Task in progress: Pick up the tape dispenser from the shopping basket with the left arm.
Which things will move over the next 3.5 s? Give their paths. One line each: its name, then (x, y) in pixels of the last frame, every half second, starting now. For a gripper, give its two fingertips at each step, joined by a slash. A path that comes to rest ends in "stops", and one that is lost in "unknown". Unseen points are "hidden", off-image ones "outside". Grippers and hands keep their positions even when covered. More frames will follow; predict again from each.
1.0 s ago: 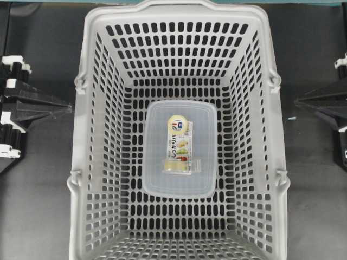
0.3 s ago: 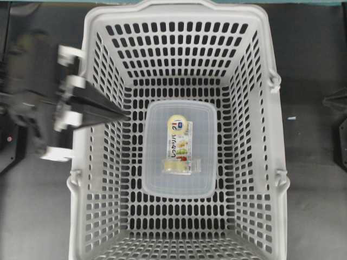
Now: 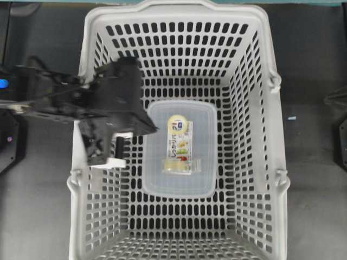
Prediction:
clear tape dispenser with yellowish tape: (182, 166) (182, 166) (182, 166) (183, 161) (183, 149) (182, 136) stops
left gripper: (158, 128)/(158, 131) (166, 146)/(165, 156) (178, 148)/(178, 181) (178, 150)/(177, 171) (177, 141)/(175, 157) (176, 128)/(173, 146) stops
right gripper: (325, 97)/(325, 101) (327, 80)/(327, 110) (324, 81)/(325, 110) (321, 84)/(323, 112) stops

